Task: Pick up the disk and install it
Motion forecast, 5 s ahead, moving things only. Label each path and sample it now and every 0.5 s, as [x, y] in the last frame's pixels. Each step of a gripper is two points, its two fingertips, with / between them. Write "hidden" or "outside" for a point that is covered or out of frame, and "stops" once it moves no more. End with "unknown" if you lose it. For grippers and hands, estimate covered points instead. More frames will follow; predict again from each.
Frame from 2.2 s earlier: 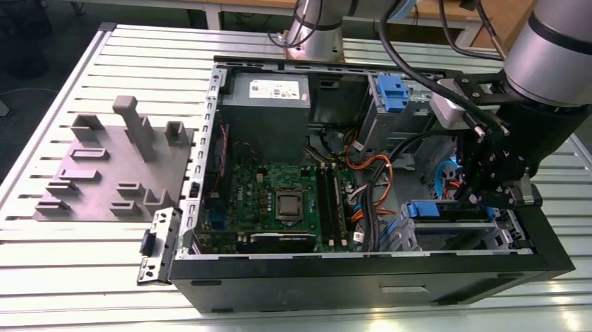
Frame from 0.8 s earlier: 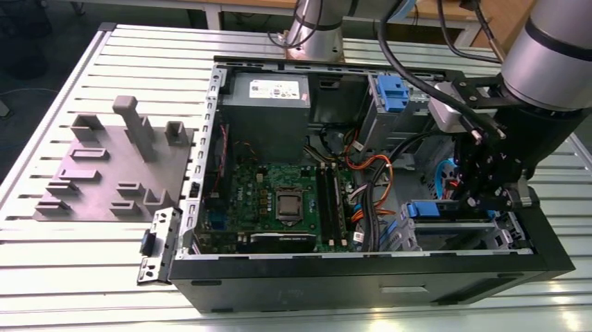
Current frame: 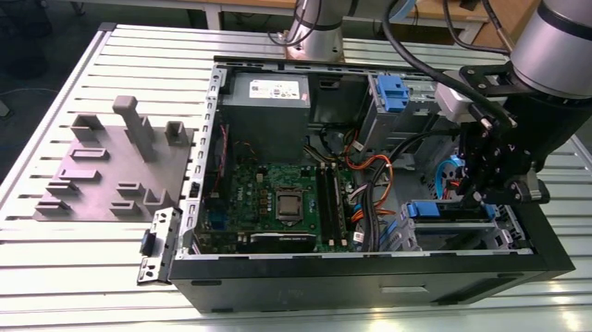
gripper: [466, 194]/[470, 203] [468, 198]/[468, 198] [468, 198]/[468, 198] [468, 198]/[468, 198] [468, 198]/[468, 198] [462, 198]/[462, 198] [460, 197]/[460, 198] [465, 191]/[465, 192] [468, 185]/[468, 185] [471, 177]/[471, 178] [468, 170]/[468, 171]

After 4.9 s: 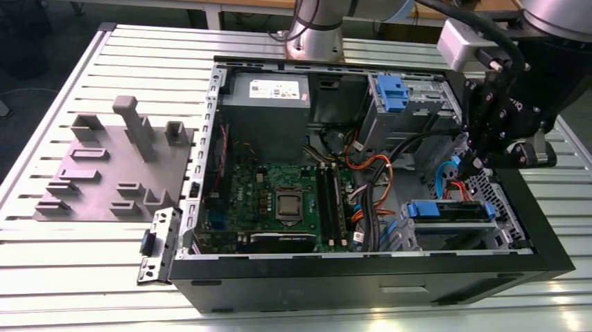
gripper: [468, 171]/[468, 172] [465, 169]/[465, 170] [464, 168]/[467, 173] [462, 168]/[466, 176] [459, 168]/[465, 178] [457, 169]/[462, 179] [456, 170]/[461, 180] [457, 172]/[459, 176] [455, 173]/[457, 177] [453, 176]/[455, 179] [452, 180]/[454, 183]

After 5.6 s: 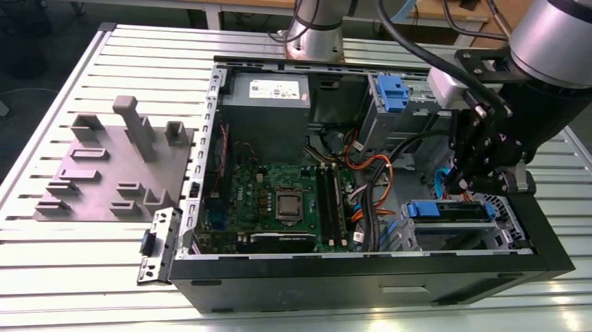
gripper: [453, 186]/[455, 190] [452, 190]/[454, 194] [451, 195]/[453, 199] [451, 196]/[452, 200] [451, 195]/[452, 199] [451, 195]/[452, 199] [452, 197]/[453, 201] stops

